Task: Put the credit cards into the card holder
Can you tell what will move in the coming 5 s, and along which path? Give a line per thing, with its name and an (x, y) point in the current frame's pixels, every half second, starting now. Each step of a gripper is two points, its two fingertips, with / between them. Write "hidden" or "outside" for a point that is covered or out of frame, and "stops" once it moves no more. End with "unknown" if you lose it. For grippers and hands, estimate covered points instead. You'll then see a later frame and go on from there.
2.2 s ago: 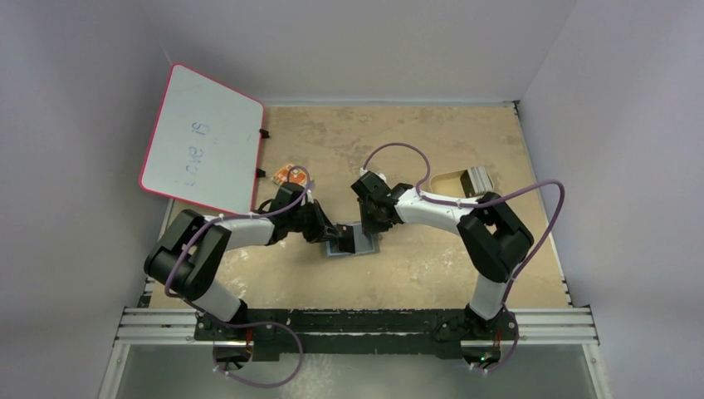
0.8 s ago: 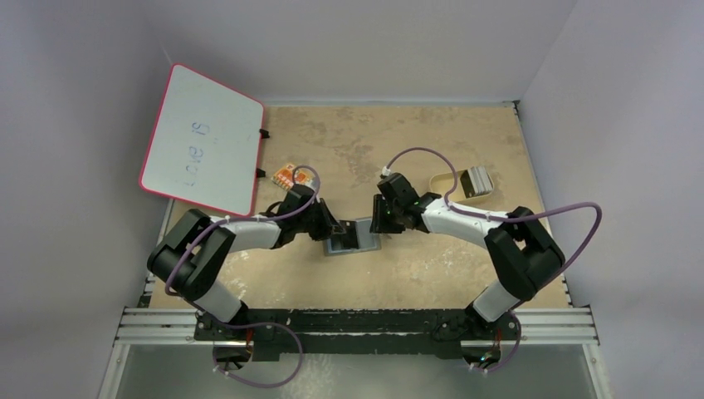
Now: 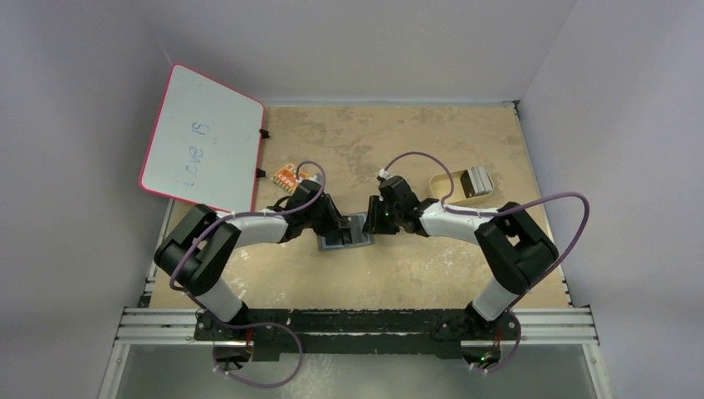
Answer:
black credit card: (342, 230) (341, 229) (343, 228) (344, 227) (345, 227) (346, 226) (348, 226) (350, 225) (355, 223) (358, 222) (361, 222)
robot's left gripper: (345, 227)/(349, 225) (342, 225)/(349, 222) (341, 223)/(350, 219) (339, 219)/(349, 215) (339, 220)/(349, 215) (346, 219)/(356, 214) (347, 221)/(357, 216) (343, 221)/(353, 217) (350, 221)/(360, 215) (350, 217)/(360, 211) (316, 212)/(326, 206)

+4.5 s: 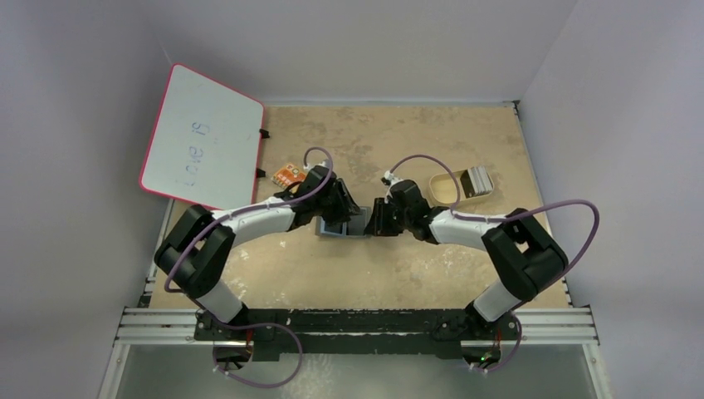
grey-blue card holder: (345, 222) (350, 222) (354, 222) (359, 222) (360, 222) (360, 222) (353, 230) stops
robot's left gripper: (350, 217)/(360, 211) (316, 212)/(326, 206) (323, 219)/(329, 216) (336, 217)/(338, 215) (339, 213)/(342, 209) (340, 214)/(340, 214) (330, 222)/(330, 221) (332, 221)/(333, 220) (334, 220)/(336, 218) (335, 221)/(335, 220) (330, 222)/(331, 222)
robot's right gripper: (365, 230)/(371, 230) (363, 222)/(368, 222) (356, 219)/(360, 219) (357, 222)/(361, 222) (357, 222)/(361, 222) (357, 223)/(362, 223) (359, 222)/(365, 221) (355, 226)/(359, 226) (354, 226)/(359, 226) (354, 226)/(359, 226) (343, 222)/(357, 221)

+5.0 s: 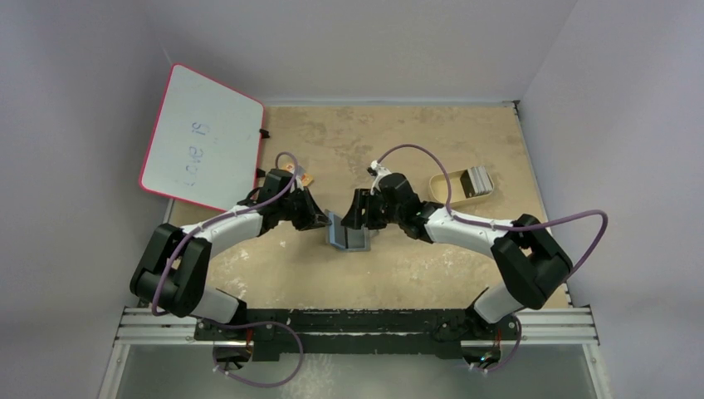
robot's left gripper: (330, 222)/(330, 222) (329, 222)/(330, 222) (329, 222)/(330, 222) (329, 222)/(330, 222) (329, 222)/(330, 222) (328, 223)/(329, 223) (321, 226)/(327, 223) (304, 214)/(314, 210) (309, 218)/(324, 213) (307, 222)/(322, 218) (306, 223)/(322, 219)
robot's right gripper: (342, 222)/(356, 222) (332, 228)/(347, 227) (333, 229)/(347, 228) (338, 229)/(351, 228) (349, 225)/(362, 224) (361, 228)/(373, 228) (360, 203)/(376, 202) (420, 168)/(440, 168) (456, 175)/(477, 175) (468, 183)/(485, 183) (472, 184)/(485, 183)

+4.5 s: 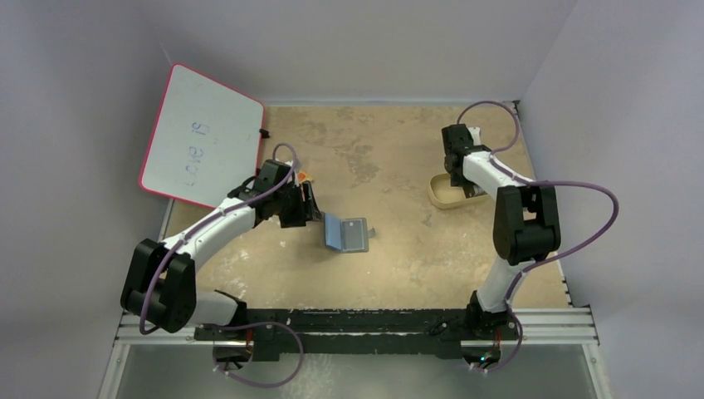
black credit card: (468, 185) (469, 185) (471, 184) (466, 182) (434, 168) (383, 186) (357, 209) (346, 225) (343, 230) stops
robot's left gripper: (306, 223)/(322, 218) (306, 223)/(322, 219) (306, 223)/(322, 219) (306, 223)/(321, 219) (316, 223)/(330, 217) (313, 224)/(321, 221) (309, 232)/(311, 232) stops
robot's right gripper: (468, 184)/(485, 183) (473, 184)/(485, 183) (476, 183)/(482, 182) (472, 175)/(472, 175) (441, 167)/(441, 167) (386, 188)/(386, 188) (354, 214)/(354, 214) (351, 228)/(351, 228) (349, 232)/(349, 232) stops

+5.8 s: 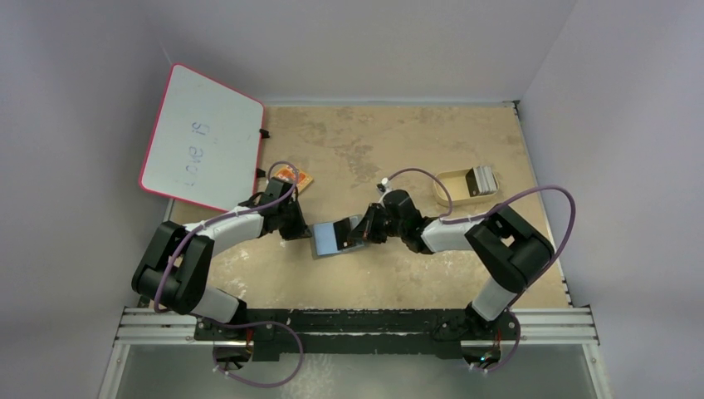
black credit card: (342, 233) (342, 234) (342, 234) (342, 235) (337, 236) (335, 237) stops
robot's left gripper: (310, 234)/(310, 234) (310, 234)/(310, 234) (310, 234)/(311, 234) (311, 235)/(312, 234) (312, 235)/(312, 235) (312, 235)/(312, 235) (312, 235)/(313, 235) (312, 235)/(314, 234) (311, 220)/(319, 217) (307, 214)/(324, 210) (301, 219)/(319, 217)
robot's right gripper: (349, 236)/(349, 236) (347, 237)/(347, 237) (344, 238)/(345, 238) (344, 233)/(354, 235) (336, 229)/(347, 230) (329, 234)/(339, 235) (329, 232)/(338, 232) (333, 233)/(343, 233) (368, 178)/(383, 177) (432, 172)/(449, 171) (474, 179)/(488, 179)

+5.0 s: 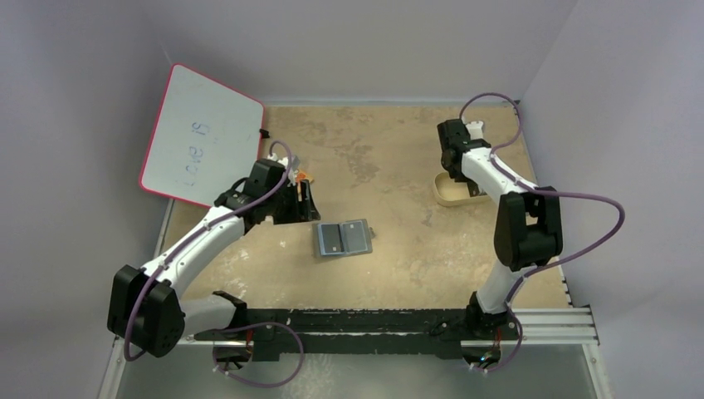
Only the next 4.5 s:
black credit card: (472, 183) (472, 183) (476, 183) (479, 182) (445, 170) (387, 187) (356, 193) (349, 195) (342, 203) (340, 225)
robot's left gripper: (301, 218)/(319, 217) (300, 217)/(318, 216) (300, 217)/(318, 216) (299, 218)/(318, 217) (299, 216)/(317, 214) (316, 201)/(329, 194) (331, 187)/(337, 180) (344, 187)/(345, 185) (339, 197)/(339, 197) (337, 220)/(338, 220)
robot's right gripper: (475, 179)/(490, 179) (477, 181)/(490, 180) (483, 181)/(487, 180) (484, 176)/(484, 176) (454, 165)/(454, 165) (388, 189)/(388, 189) (365, 192)/(365, 192) (358, 195)/(358, 195) (359, 201)/(361, 202) (364, 216)/(377, 218)

